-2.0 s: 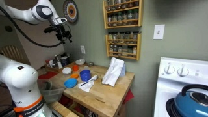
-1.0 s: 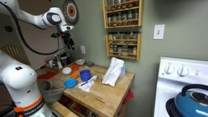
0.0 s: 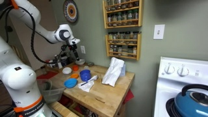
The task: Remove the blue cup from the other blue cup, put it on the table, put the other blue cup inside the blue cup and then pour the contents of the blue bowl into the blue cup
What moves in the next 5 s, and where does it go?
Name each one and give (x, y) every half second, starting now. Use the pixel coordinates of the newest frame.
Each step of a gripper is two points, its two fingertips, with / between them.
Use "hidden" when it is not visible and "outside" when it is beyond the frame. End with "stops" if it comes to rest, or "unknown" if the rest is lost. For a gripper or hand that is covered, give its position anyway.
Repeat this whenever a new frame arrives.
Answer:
dark blue cup: (85, 74) (85, 74) (85, 74) (85, 74) (85, 74) (86, 73) (87, 70) (89, 67) (92, 67) (93, 70) (94, 72)
gripper: (79, 60)/(77, 58) (81, 64)/(80, 62) (83, 69)/(82, 67) (85, 72)/(84, 70) (85, 72)/(84, 71) (85, 70)/(85, 70) (85, 68)/(85, 68) (87, 63)/(87, 63) (90, 65)/(90, 64) (93, 67)/(93, 67) (92, 69)/(92, 69)

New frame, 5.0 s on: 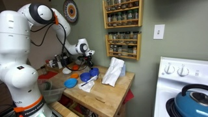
dark blue cup: (85, 77) (85, 77) (85, 77) (85, 77) (85, 77) (84, 77) (83, 77) (84, 76) (87, 73) (89, 71) (92, 69)
gripper: (92, 69)/(92, 69) (93, 66)/(92, 65) (92, 68)/(89, 65) (89, 74)/(85, 71) (87, 77)/(84, 75) (86, 78)/(85, 78) (85, 78)/(85, 78) (86, 76)/(86, 76) (89, 72)/(89, 72) (92, 68)/(92, 67) (94, 68)/(94, 68)

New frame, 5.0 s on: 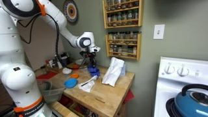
gripper: (94, 68)/(94, 68) (95, 69)/(95, 69) (95, 71)/(95, 71) (93, 71)/(93, 71) (91, 71)/(89, 69) (83, 74)/(77, 71) (79, 76)/(73, 73) (79, 77)/(72, 75) (77, 81)/(69, 79) (78, 82)/(71, 81) (79, 83)/(74, 81)

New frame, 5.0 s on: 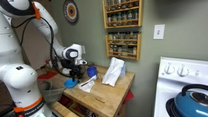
light blue bowl: (71, 83) (71, 83) (72, 83) (73, 82) (74, 82) (75, 81) (77, 80) (79, 76) (81, 72) (82, 70) (85, 69)
gripper: (79, 83)/(74, 81) (79, 83)/(76, 82) (79, 83)/(77, 82) (79, 82)/(78, 82) (79, 82)/(79, 82) (82, 80)/(82, 80) (83, 79)/(82, 79) (83, 77)/(83, 77) (86, 72)/(85, 72) (87, 70)/(87, 70) (89, 70)/(89, 70)

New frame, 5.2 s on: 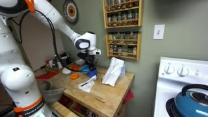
light blue bowl: (86, 69) (89, 68) (91, 67) (92, 67) (94, 66) (94, 66) (94, 66) (94, 67) (94, 67) (95, 66) (96, 65)
gripper: (90, 70)/(90, 70) (93, 69)/(93, 69) (95, 68)/(95, 68) (96, 67)/(96, 67) (97, 66)/(97, 66) (97, 66)/(97, 66) (97, 66)/(97, 66) (97, 66)/(96, 66) (97, 65)/(96, 65) (97, 64)/(97, 64) (98, 63)/(98, 63)

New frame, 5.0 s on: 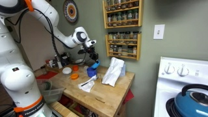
light blue bowl: (96, 65) (96, 64) (96, 63) (95, 65) (93, 65) (90, 66) (85, 71) (81, 76) (79, 78) (79, 79) (78, 80)
gripper: (98, 63)/(98, 63) (98, 62)/(98, 62) (98, 61)/(98, 61) (97, 63)/(97, 63) (96, 64)/(95, 64) (94, 66)/(94, 66) (90, 69)/(90, 69) (86, 76)/(85, 76) (86, 77)/(85, 77) (84, 78)/(83, 78) (83, 80)/(83, 80)

